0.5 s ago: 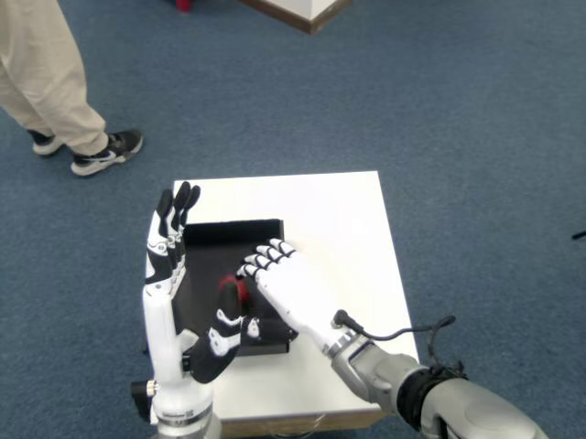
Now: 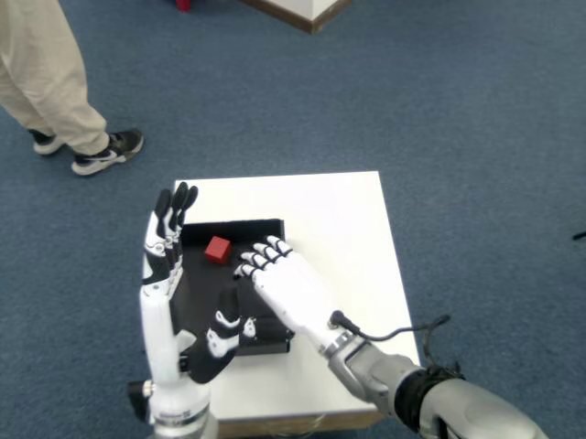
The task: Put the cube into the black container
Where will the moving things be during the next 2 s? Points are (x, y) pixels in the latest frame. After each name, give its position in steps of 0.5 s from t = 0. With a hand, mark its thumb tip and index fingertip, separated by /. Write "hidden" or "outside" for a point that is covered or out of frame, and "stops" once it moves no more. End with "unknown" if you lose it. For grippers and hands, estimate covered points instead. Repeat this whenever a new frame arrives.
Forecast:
left robot hand: (229, 290)/(165, 192) (174, 284)/(106, 190) (124, 269)/(56, 197) (118, 279)/(58, 219) (130, 292)/(76, 232)
right robot hand: (234, 324)/(235, 277) (282, 264)/(290, 229) (381, 239)/(375, 219) (428, 255)/(414, 235) (426, 261)/(409, 239)

